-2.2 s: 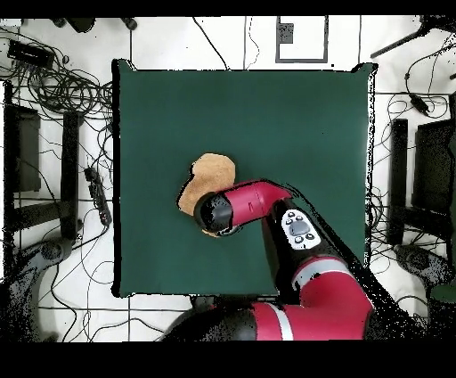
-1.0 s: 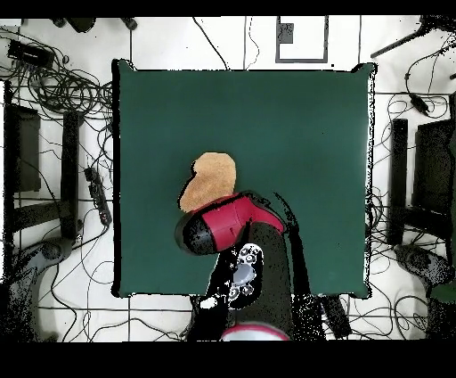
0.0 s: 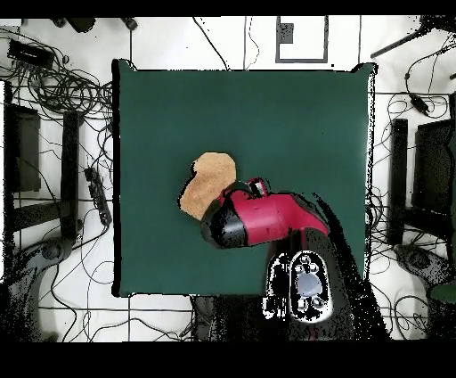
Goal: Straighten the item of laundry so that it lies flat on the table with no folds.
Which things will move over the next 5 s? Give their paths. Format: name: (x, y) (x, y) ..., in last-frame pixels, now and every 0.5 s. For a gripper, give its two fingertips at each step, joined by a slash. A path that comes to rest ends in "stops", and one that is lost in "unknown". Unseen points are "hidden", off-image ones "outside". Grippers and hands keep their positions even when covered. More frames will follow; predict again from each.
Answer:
gripper: (251, 183)/(251, 183) (259, 162)/(259, 162) (247, 152)/(247, 152) (241, 160)/(241, 160) (235, 158)/(235, 158) (233, 158)/(233, 158) (230, 157)/(235, 155) (226, 158)/(239, 154) stops

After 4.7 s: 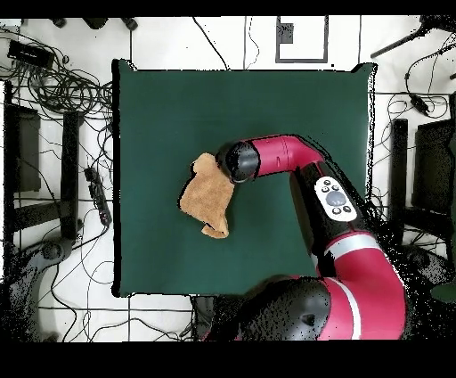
tan towel: (209, 193) (209, 193) (209, 193) (209, 193) (209, 194) (208, 195) (206, 198) (203, 203) (200, 207) stops
gripper: (225, 159)/(238, 156) (225, 158)/(238, 155) (225, 158)/(238, 155) (225, 159)/(238, 155) (225, 161)/(238, 157) (222, 166)/(234, 161) (219, 169)/(230, 165) (212, 177)/(224, 172) (203, 182)/(214, 177) stops

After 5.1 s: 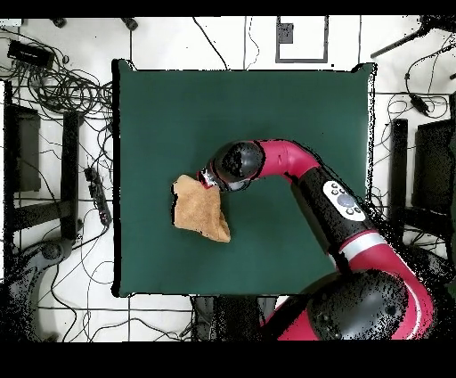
gripper: (200, 182)/(211, 177) (205, 176)/(216, 171) (209, 172)/(221, 166) (212, 174)/(223, 167) (211, 177)/(222, 171) stops

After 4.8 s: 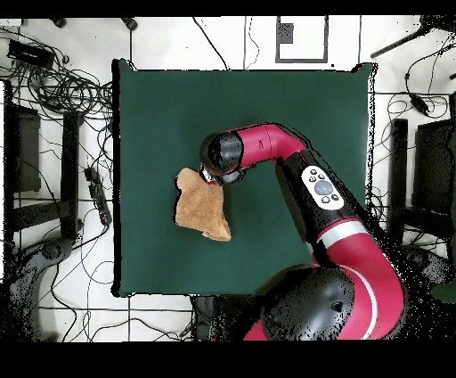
gripper: (209, 178)/(220, 171) (209, 178)/(220, 171) (219, 171)/(219, 171) stops

